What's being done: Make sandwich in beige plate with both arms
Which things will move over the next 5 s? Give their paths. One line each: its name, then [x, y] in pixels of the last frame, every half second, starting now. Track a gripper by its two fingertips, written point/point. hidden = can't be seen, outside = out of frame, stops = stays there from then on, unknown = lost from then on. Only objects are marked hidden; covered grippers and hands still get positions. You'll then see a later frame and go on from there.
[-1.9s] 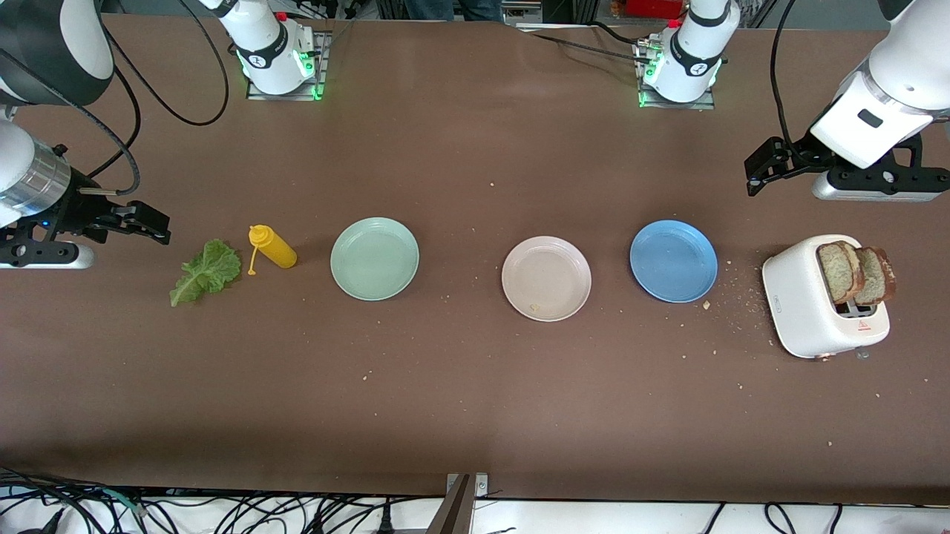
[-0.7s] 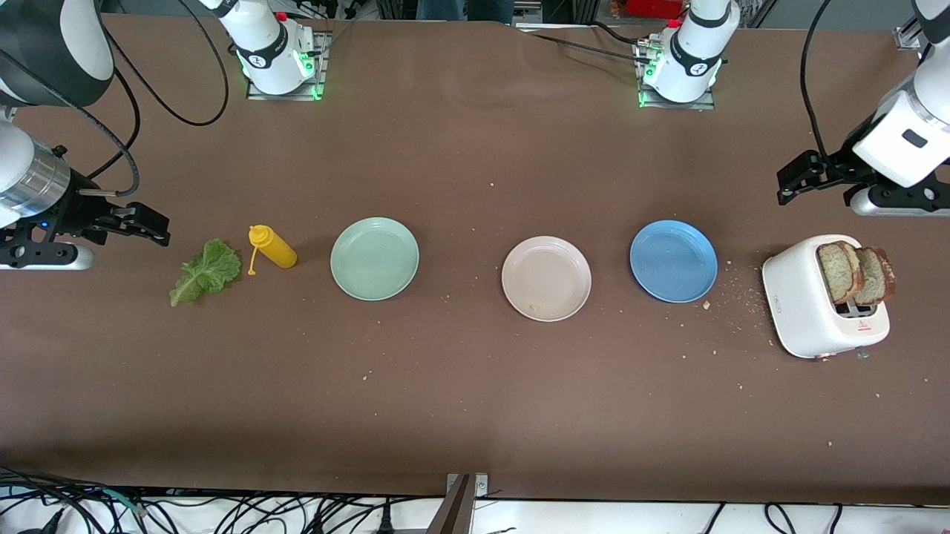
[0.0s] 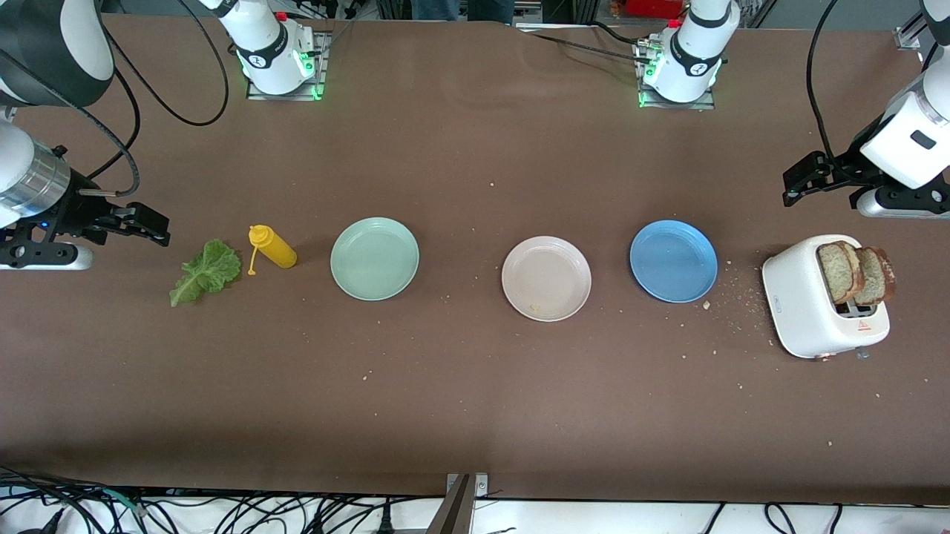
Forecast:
robot's left gripper: [787, 200]/[849, 202] [787, 200]/[849, 202] [787, 200]/[848, 202] [787, 200]/[848, 202] [787, 200]/[848, 202] [787, 200]/[848, 202] [787, 200]/[848, 202] [786, 200]/[848, 202] [781, 213]/[841, 216] [823, 262]/[885, 263] [829, 272]/[882, 270]

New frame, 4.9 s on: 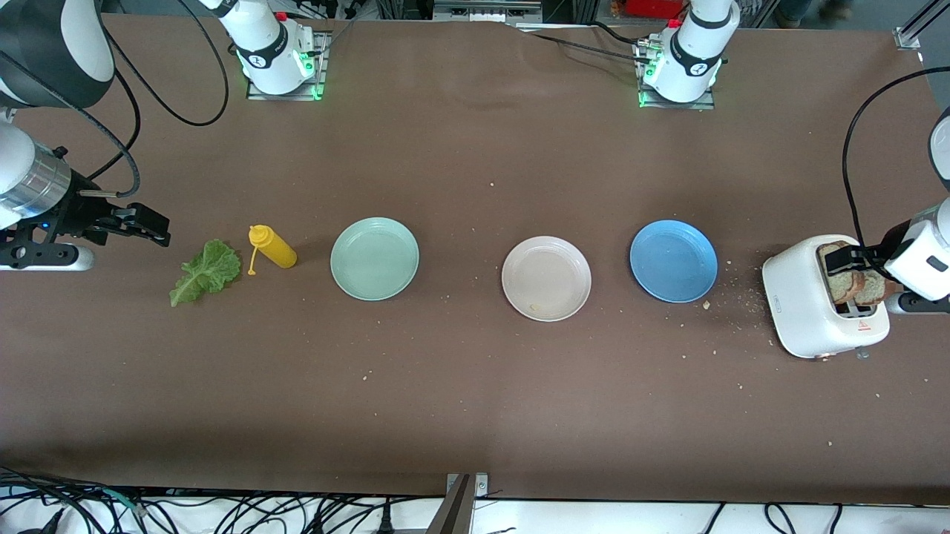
bread slice: [840, 273] [840, 273] [839, 271] [837, 270] [791, 257] [744, 244] [691, 246] [634, 258] [577, 270] [543, 275] [527, 276]
robot's left gripper: [830, 270]/[885, 269] [825, 275]/[874, 272] [821, 272]/[856, 270] [837, 267]/[844, 267] [867, 249]/[871, 248] [808, 232]/[813, 233] [667, 229]/[669, 230] [611, 252]/[612, 253] [583, 270]/[584, 272] [558, 279]/[560, 281] [538, 278]/[545, 290]

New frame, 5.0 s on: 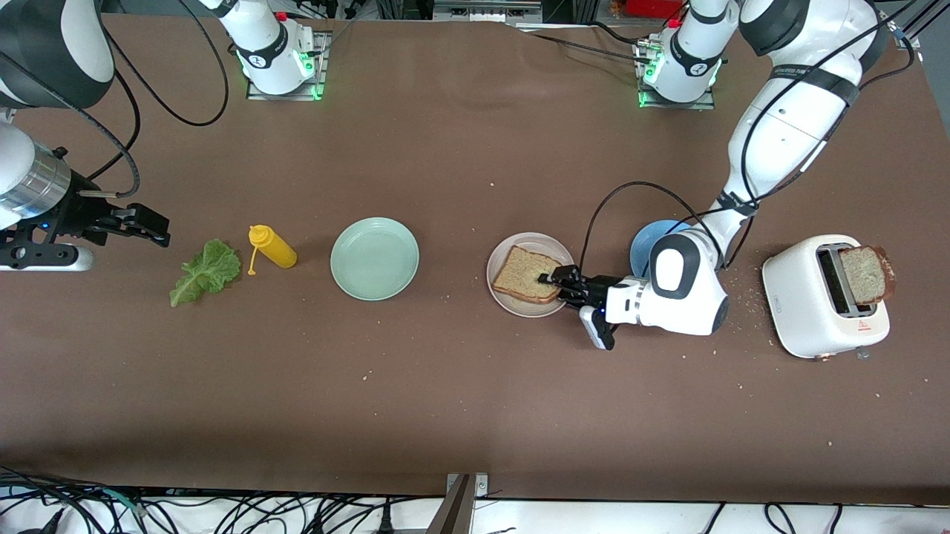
yellow mustard bottle: [273, 246] [273, 246] [273, 246] [273, 246] [273, 246] [273, 246] [273, 246] [273, 246] [273, 246] [274, 251] [281, 272]
robot's left gripper: [539, 278]/[546, 290] [540, 274]/[553, 299] [545, 274]/[559, 302] [574, 273]/[590, 306] [657, 256]/[682, 292] [741, 261]/[782, 292] [782, 233]/[841, 253] [793, 202]/[855, 218] [793, 189]/[854, 204] stops
robot's right gripper: [106, 240]/[164, 242] [107, 243]/[166, 239] [111, 253]/[165, 231] [152, 262]/[185, 223] [172, 275]/[186, 229] [199, 279]/[202, 235] [239, 267]/[235, 227] [252, 265]/[249, 227] [271, 268]/[269, 230] [289, 262]/[287, 238] [295, 279]/[293, 266]

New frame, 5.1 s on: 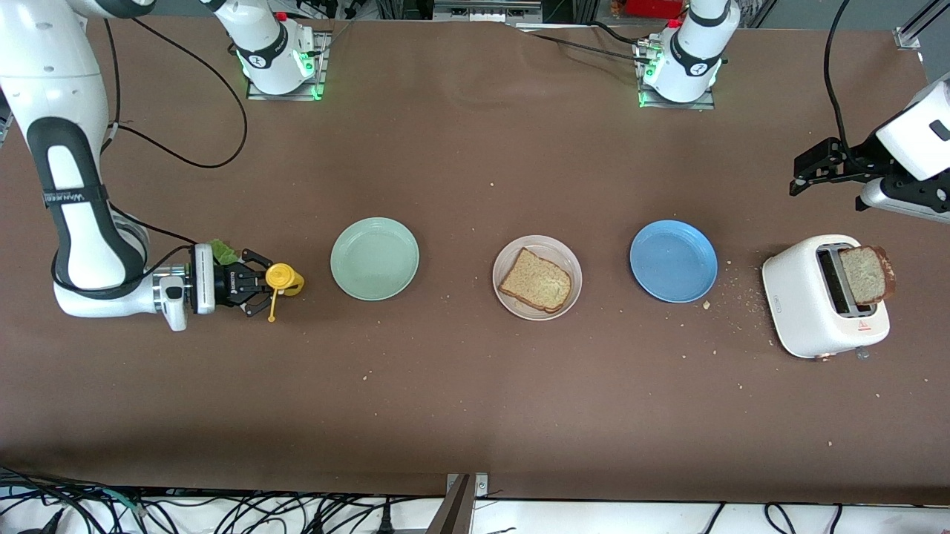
yellow mustard bottle: [283, 279] [323, 293] [372, 296] [428, 289] [457, 273] [465, 266] [460, 274] [419, 292] [352, 306] [298, 300] [273, 269]
robot's left gripper: [794, 190]/[854, 204] [797, 194]/[856, 207] [826, 200]/[887, 209] stops
robot's right gripper: [297, 284]/[296, 273] [321, 297]/[320, 289] [372, 311]/[373, 303] [410, 300]/[411, 293] [448, 275]/[449, 270] [449, 274]/[448, 270] [447, 279]/[446, 274] [409, 299]/[410, 292] [336, 315]/[338, 307] [302, 299]/[302, 291] [285, 271]/[284, 263]

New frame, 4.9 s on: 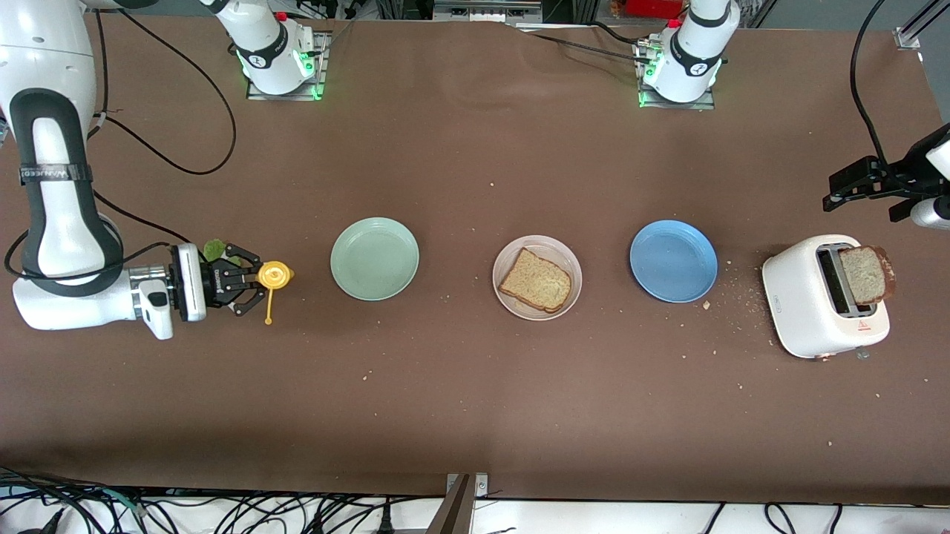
yellow mustard bottle: [275, 274] [268, 250] [274, 249] stops
robot's right gripper: [287, 277]/[286, 270] [281, 251]/[280, 245] [288, 251]/[287, 245] [291, 251]/[290, 245] [293, 256]/[291, 243] [268, 280]/[263, 242] [212, 294]/[209, 252] [134, 293]/[144, 249] [103, 285]/[139, 251] [159, 290]/[196, 265] [188, 287]/[219, 260]

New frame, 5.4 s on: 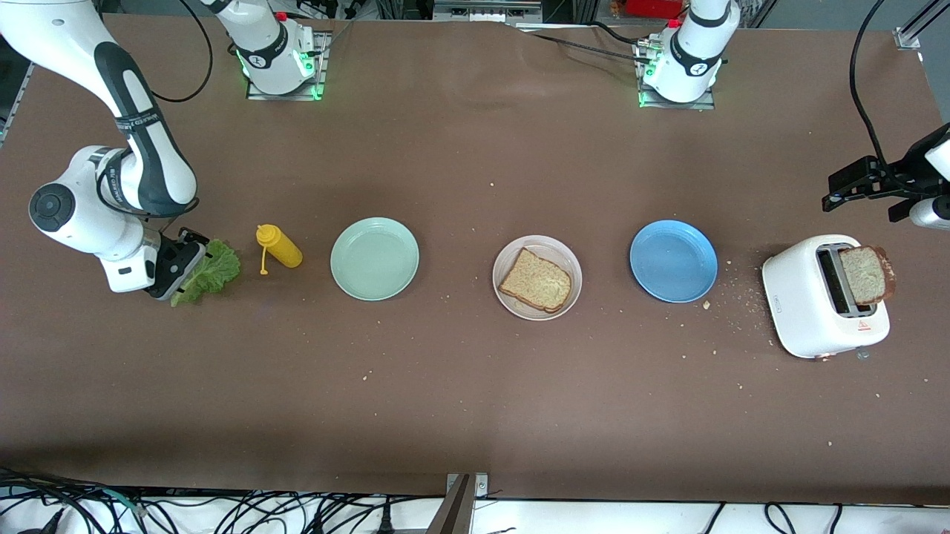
green lettuce leaf: [208, 271] [207, 273] [201, 281] [193, 292] [169, 300] [240, 286] [360, 277] [462, 274] [516, 277] [531, 279] [530, 279]
robot's right gripper: [181, 289]/[207, 257] [188, 289]/[212, 259] [196, 283]/[206, 272] [191, 288]/[192, 286] [156, 296]/[158, 294] [220, 287]/[223, 285] [356, 265]/[359, 265] [466, 269]/[469, 270] [514, 274]/[516, 275] [530, 275]/[532, 276] [528, 275]/[530, 277]

